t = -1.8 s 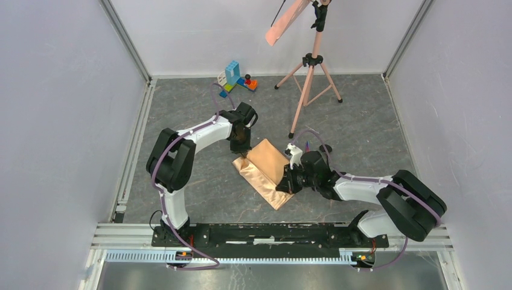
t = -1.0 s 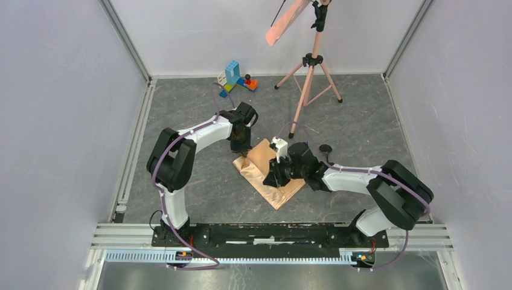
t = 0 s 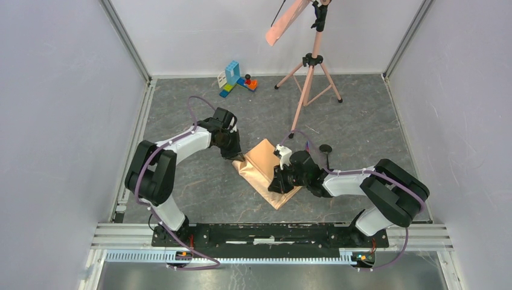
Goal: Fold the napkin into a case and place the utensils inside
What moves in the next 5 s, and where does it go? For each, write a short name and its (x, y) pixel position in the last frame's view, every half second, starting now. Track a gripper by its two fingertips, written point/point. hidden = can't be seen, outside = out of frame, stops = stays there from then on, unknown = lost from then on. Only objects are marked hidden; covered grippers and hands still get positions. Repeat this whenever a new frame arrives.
peach satin napkin: (270, 173) (270, 173) (270, 173) (270, 173) (270, 173) (270, 172) (270, 172) (269, 174) (267, 175) (261, 179) (259, 180)
robot's right gripper: (269, 188)/(269, 188) (252, 177)/(254, 175) (240, 180)/(242, 178) (251, 194)/(253, 192) (268, 209)/(270, 206) (273, 202)/(277, 196) (275, 188)/(277, 186) (264, 193)/(267, 191) (274, 190)/(277, 187) (255, 194)/(258, 192) (274, 186)/(281, 182)

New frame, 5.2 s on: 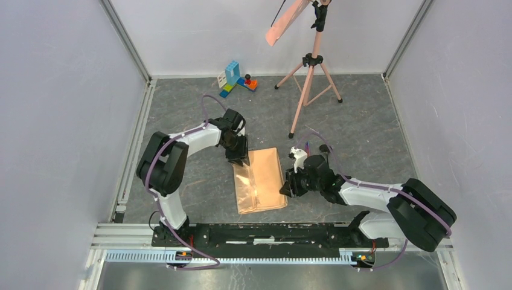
robot's left gripper: (243, 165)/(249, 164) (244, 162)/(256, 163) (271, 189)/(287, 192) (284, 200)/(298, 204) (280, 199)/(294, 203) (278, 202)/(289, 205) (283, 203)/(283, 203) (279, 199)/(279, 199) (276, 198)/(276, 198) stops
robot's right gripper: (279, 191)/(285, 188) (273, 192)/(284, 186) (302, 173)/(321, 170) (311, 176)/(329, 174) (312, 179)/(330, 177) (312, 179)/(329, 177) (308, 182)/(326, 179) (292, 177)/(306, 178) (286, 169)/(300, 171) (278, 172)/(289, 175) (274, 171)/(283, 176)

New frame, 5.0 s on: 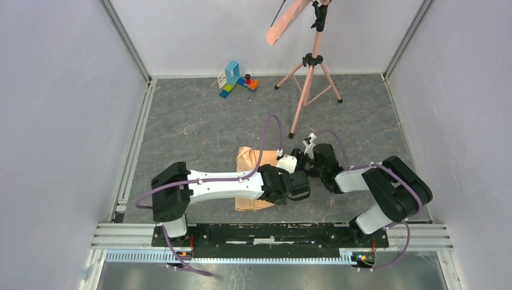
peach satin napkin: (258, 179) (258, 179) (260, 179) (261, 178) (261, 177) (260, 175) (256, 177) (254, 176) (252, 175) (251, 175) (247, 174)
robot's left gripper: (275, 196)/(275, 196) (276, 197)/(276, 197) (268, 198)/(279, 201) (248, 167)/(249, 166) (249, 170)/(249, 170) (251, 168)/(251, 168) (245, 171)/(246, 170) (227, 170)/(231, 167) (230, 172)/(232, 170) (231, 172)/(232, 171) (226, 171)/(226, 171)
robot's right gripper: (274, 171)/(283, 176) (276, 170)/(280, 172) (277, 168)/(277, 168) (276, 165)/(276, 165) (269, 161)/(269, 161) (250, 162)/(250, 162) (249, 166)/(249, 166) (247, 164)/(247, 164) (241, 165)/(241, 165) (240, 167)/(240, 167) (237, 166)/(237, 165)

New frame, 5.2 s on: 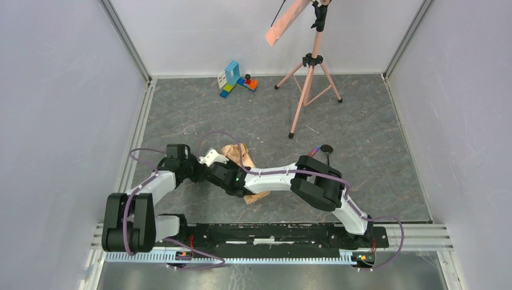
peach satin napkin: (245, 173) (242, 173) (236, 175) stops
robot's left gripper: (213, 172)/(214, 171) (195, 173)/(199, 167) (200, 171)/(205, 164) (203, 174)/(209, 167) (205, 174)/(209, 168) (204, 172)/(209, 166) (209, 160)/(213, 157) (205, 164)/(209, 163) stops
robot's right gripper: (237, 166)/(237, 166) (231, 169)/(234, 165) (217, 161)/(232, 144) (230, 155)/(244, 148) (223, 157)/(233, 153) (225, 151)/(225, 151) (224, 153)/(224, 153) (224, 153)/(224, 153) (224, 153)/(224, 153) (218, 157)/(218, 157) (214, 164)/(215, 163)

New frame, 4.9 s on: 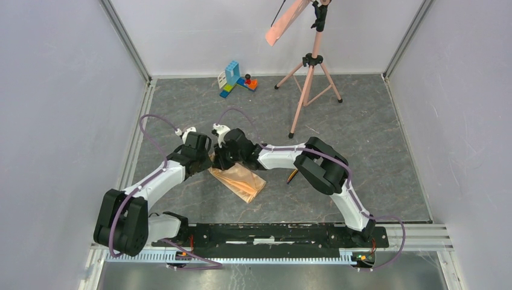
robot's right gripper: (214, 165)/(214, 165) (216, 162)/(221, 158) (216, 161)/(222, 157) (215, 157)/(215, 157) (210, 163)/(211, 163) (212, 164)/(219, 159) (211, 159)/(216, 156) (210, 164)/(211, 163) (212, 163)/(215, 161) (211, 162)/(213, 160) (206, 162)/(206, 162)

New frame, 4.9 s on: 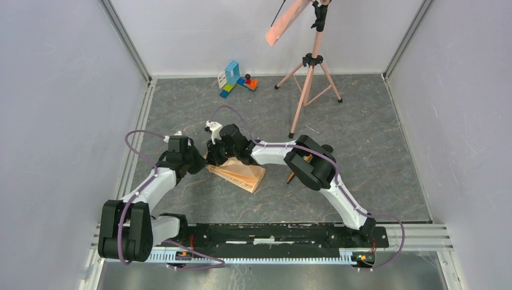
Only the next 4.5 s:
robot's left gripper: (209, 163)/(209, 163) (209, 162)/(209, 162) (210, 161)/(210, 161) (212, 162)/(216, 159) (208, 162)/(212, 158) (213, 162)/(216, 159) (215, 159)/(218, 156) (218, 153)/(219, 151) (220, 150)/(224, 146) (220, 173)/(226, 167)
robot's right gripper: (206, 163)/(206, 162) (214, 160)/(218, 158) (212, 159)/(212, 159) (214, 160)/(215, 160) (219, 152)/(221, 151) (219, 161)/(219, 161) (219, 159)/(219, 159) (224, 156)/(228, 153) (243, 164)/(247, 158) (243, 174)/(248, 164)

